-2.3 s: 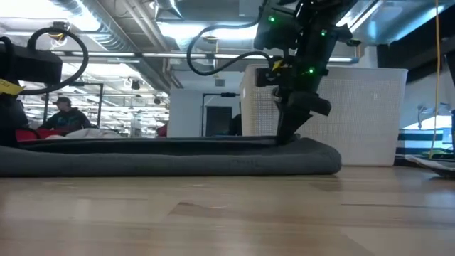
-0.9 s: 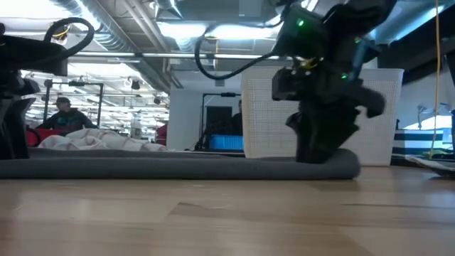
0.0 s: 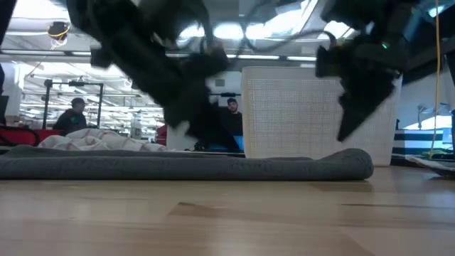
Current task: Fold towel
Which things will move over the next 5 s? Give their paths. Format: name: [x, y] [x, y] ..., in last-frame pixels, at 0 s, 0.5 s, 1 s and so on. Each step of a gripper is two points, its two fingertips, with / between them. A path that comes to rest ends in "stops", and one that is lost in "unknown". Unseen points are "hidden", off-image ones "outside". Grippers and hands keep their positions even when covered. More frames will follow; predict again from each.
grey towel: [174, 165] [180, 165] [182, 165] [183, 165] [183, 164] [181, 160] [184, 154] [175, 148] [164, 142] stops
left gripper: [233, 154]/[239, 151] [246, 165]/[252, 163] [246, 165]/[252, 163] [247, 166]/[253, 163] [247, 166]/[254, 163] [251, 152]/[258, 150] [236, 161]/[242, 158] [207, 153]/[212, 151] [180, 142]/[185, 139] [217, 162]/[222, 159] [189, 165]/[195, 162]
right gripper: [338, 141]/[343, 140] [346, 154]/[361, 156] [330, 150]/[367, 159] [318, 150]/[362, 161] [310, 155]/[339, 160] [304, 146]/[316, 148] [307, 122]/[316, 125] [281, 98]/[287, 102] [249, 76]/[254, 82] [248, 73]/[253, 79] [224, 72]/[229, 78]

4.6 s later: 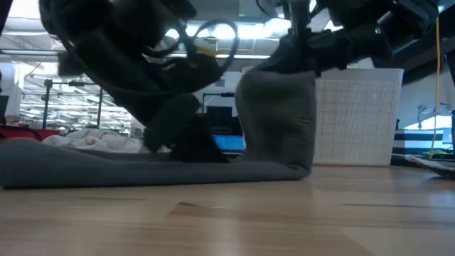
grey towel: [164, 144] [165, 141] [166, 139] [166, 137] [160, 139] [154, 142] [149, 145] [148, 149] [148, 149] [142, 149] [117, 149]
left gripper: [224, 166]/[230, 163] [180, 164]/[186, 162] [137, 163]/[143, 161] [100, 158]/[106, 156] [90, 138]/[96, 136] [81, 118]/[86, 116] [84, 101]/[89, 98] [124, 104]/[130, 99] [109, 131]/[115, 127] [102, 143]/[107, 140] [78, 138]/[84, 135]
right gripper: [247, 73]/[252, 78] [218, 72]/[223, 78] [189, 71]/[194, 77] [163, 70]/[169, 77] [152, 65]/[160, 78] [141, 61]/[151, 79] [146, 68]/[157, 86] [201, 111]/[207, 114] [203, 113]/[208, 116] [205, 139]/[211, 141] [196, 150]/[203, 152]

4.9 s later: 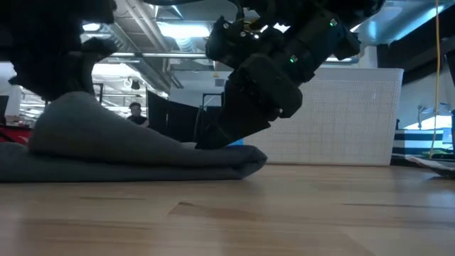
grey towel: [117, 148] [115, 151] [117, 161] [117, 163] [117, 163] [117, 163] [117, 164] [117, 166] [134, 173] [142, 176] [247, 167]
left gripper: [82, 135]/[87, 132] [64, 151]/[71, 148] [61, 161]/[76, 159] [75, 121]/[85, 118] [86, 126]/[91, 123] [51, 153]/[58, 150] [90, 120]/[95, 117] [65, 147]/[71, 144] [66, 150]/[73, 147] [101, 137]/[107, 132] [101, 145]/[107, 141]
right gripper: [196, 149]/[203, 150] [200, 156]/[207, 158] [184, 163]/[191, 164] [176, 130]/[182, 132] [179, 146]/[186, 147] [186, 157]/[195, 161] [202, 117]/[208, 120] [208, 149]/[217, 153] [215, 127]/[222, 131] [206, 139]/[213, 142] [267, 152]/[277, 154]

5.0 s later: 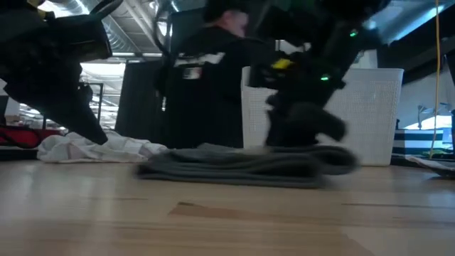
grey towel: [247, 167] [307, 166] [370, 164] [379, 164] stops
white towel with red checks: [105, 147] [105, 147] [105, 147] [105, 147] [105, 147] [105, 147] [136, 133] [166, 119] [164, 121] [191, 94] [208, 81]
left gripper: [101, 145]/[107, 141] [107, 113]/[112, 110] [102, 123]/[107, 121] [105, 122]/[113, 120] [99, 143]/[102, 137] [110, 142]/[113, 140] [135, 95]/[139, 93] [157, 49]/[161, 47] [157, 49]/[161, 47] [149, 8]/[154, 8] [145, 4]/[149, 3]
right gripper: [267, 152]/[277, 154] [256, 139]/[261, 144] [321, 157]/[331, 158] [279, 98]/[280, 109] [265, 122]/[267, 129] [261, 127]/[264, 133] [235, 94]/[238, 105] [206, 68]/[208, 81] [185, 92]/[188, 97] [230, 32]/[235, 35] [252, 9]/[257, 10]

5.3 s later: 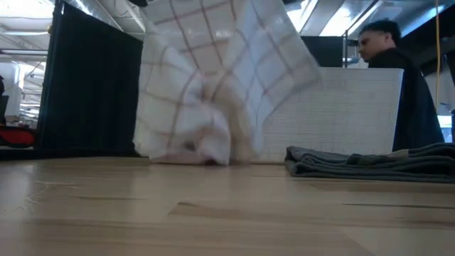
white towel with red checks: [217, 75] [236, 134] [237, 146] [235, 146] [234, 146] [230, 134] [224, 107] [219, 80] [210, 80] [222, 89] [229, 116]
left gripper: [143, 7]/[147, 5] [152, 72]/[158, 69] [133, 113]/[140, 110] [118, 144]/[126, 140] [122, 160]/[129, 156] [128, 156]/[132, 155] outside outside outside outside outside
right gripper: [262, 0]/[267, 0] [313, 100]/[320, 102] [318, 125]/[324, 127] [310, 125]/[317, 127] [305, 122]/[311, 124] [297, 99]/[303, 102] [288, 51]/[294, 53] [279, 3]/[285, 5] outside outside [324, 47]/[329, 49]

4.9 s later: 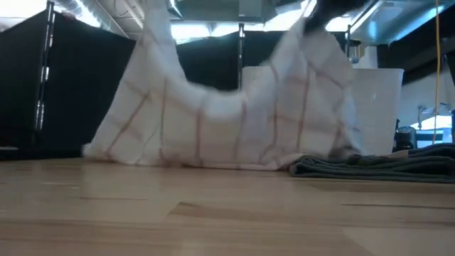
white towel with red checks: [227, 110] [236, 134] [241, 133] [243, 132] [246, 131] [259, 137] [256, 144] [256, 144] [256, 140] [256, 119] [256, 98]
left gripper: outside [176, 50]/[181, 46] [190, 56]/[196, 50] [212, 43]/[217, 39] [208, 45]/[215, 39] [139, 98]/[147, 94] [77, 145]/[88, 141] [63, 147]/[73, 143] [47, 153]/[57, 148] outside outside
right gripper: [304, 31]/[309, 33] [357, 79]/[364, 83] [243, 27]/[248, 35] [213, 56]/[220, 67] [242, 78]/[245, 75] [345, 94]/[350, 99] [292, 115]/[297, 120] [288, 119]/[293, 123] [287, 118]/[292, 122] outside outside

